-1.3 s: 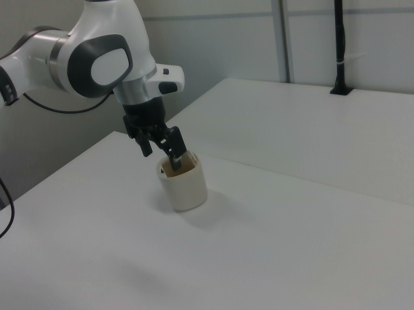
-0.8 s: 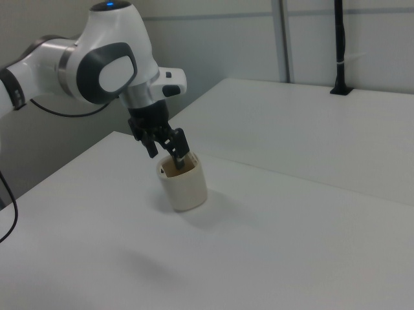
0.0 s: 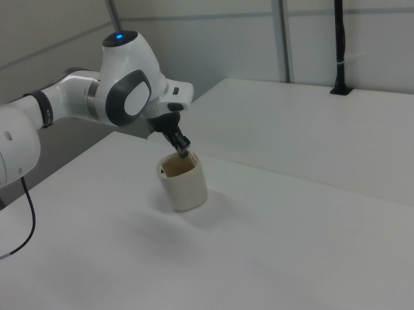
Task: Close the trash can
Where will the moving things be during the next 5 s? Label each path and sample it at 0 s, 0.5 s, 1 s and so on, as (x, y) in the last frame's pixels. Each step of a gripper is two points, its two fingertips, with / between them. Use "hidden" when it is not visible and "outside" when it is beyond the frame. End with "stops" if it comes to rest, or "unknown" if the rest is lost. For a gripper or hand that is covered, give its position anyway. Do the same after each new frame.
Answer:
cream trash can lid: (188, 147) (187, 147) (187, 147) (187, 147) (183, 154) (179, 160) (178, 163) stops
gripper: (186, 157)/(184, 155) (193, 135)/(193, 134) (198, 132)/(197, 132) (195, 134)/(195, 133) (180, 139)/(180, 139) (167, 153)/(167, 153) (167, 166)/(167, 166) (166, 164)/(166, 164) (162, 140)/(162, 140) (156, 165)/(152, 163) (172, 171)/(155, 167)

